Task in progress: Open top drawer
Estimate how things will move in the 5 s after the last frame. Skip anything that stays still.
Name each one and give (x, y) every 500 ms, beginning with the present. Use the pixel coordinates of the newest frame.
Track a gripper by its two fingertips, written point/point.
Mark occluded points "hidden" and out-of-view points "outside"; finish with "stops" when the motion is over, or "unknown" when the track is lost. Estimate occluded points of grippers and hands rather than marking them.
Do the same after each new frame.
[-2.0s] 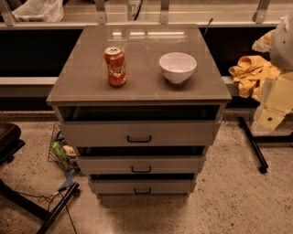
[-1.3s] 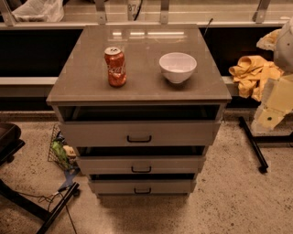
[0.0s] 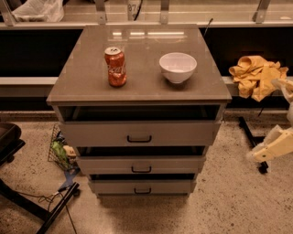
white robot gripper with yellow fingers: (272, 82)/(248, 157) (268, 82)/(244, 157) (250, 94)/(228, 165) (227, 106)/(207, 170) (209, 110)/(190, 166) (196, 111)/(177, 162) (191, 106)/(173, 157) (188, 106)/(172, 155) (184, 108)/(169, 156) (180, 113)/(167, 155) (178, 115)/(166, 146)

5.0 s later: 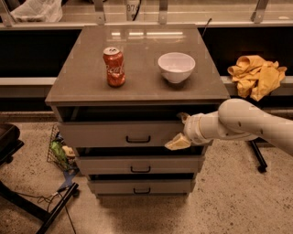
gray drawer with black handle: (139, 127) (139, 128) (138, 129) (138, 132) (138, 135) (138, 136) (138, 138) (138, 141) (138, 145) (138, 147) (138, 149)
white robot gripper with yellow fingers: (178, 115)/(166, 146) (175, 118)/(166, 141) (173, 121)/(167, 137) (171, 128)/(169, 138) (172, 134)/(170, 144) (173, 136)/(171, 147) (174, 139)/(173, 150) (178, 145)/(176, 156) (183, 151)/(182, 161) (184, 155)/(183, 164) (186, 161)/(186, 166)

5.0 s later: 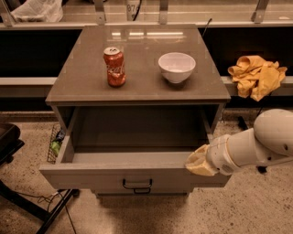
gray drawer with black handle: (138, 149) (138, 149) (138, 149) (138, 149) (138, 149) (138, 149) (138, 154) (138, 161) (138, 166) (137, 171) (137, 175)
white robot gripper with yellow fingers: (186, 161)/(186, 166) (185, 150)/(185, 155) (185, 136)/(185, 140) (185, 133)/(185, 138) (185, 139)/(185, 143) (184, 149)/(185, 153) (184, 161)/(185, 166) (183, 163)/(184, 168) (183, 172)/(184, 177) (182, 183)/(183, 188) (180, 195)/(182, 200)

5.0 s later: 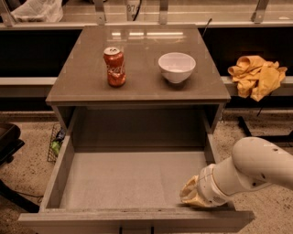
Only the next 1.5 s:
gray drawer with black handle: (137, 175) (137, 175) (137, 175) (137, 183)
white robot gripper with yellow fingers: (180, 195)/(182, 200) (180, 194)/(181, 200) (180, 193)/(181, 202) (185, 172)/(185, 220)

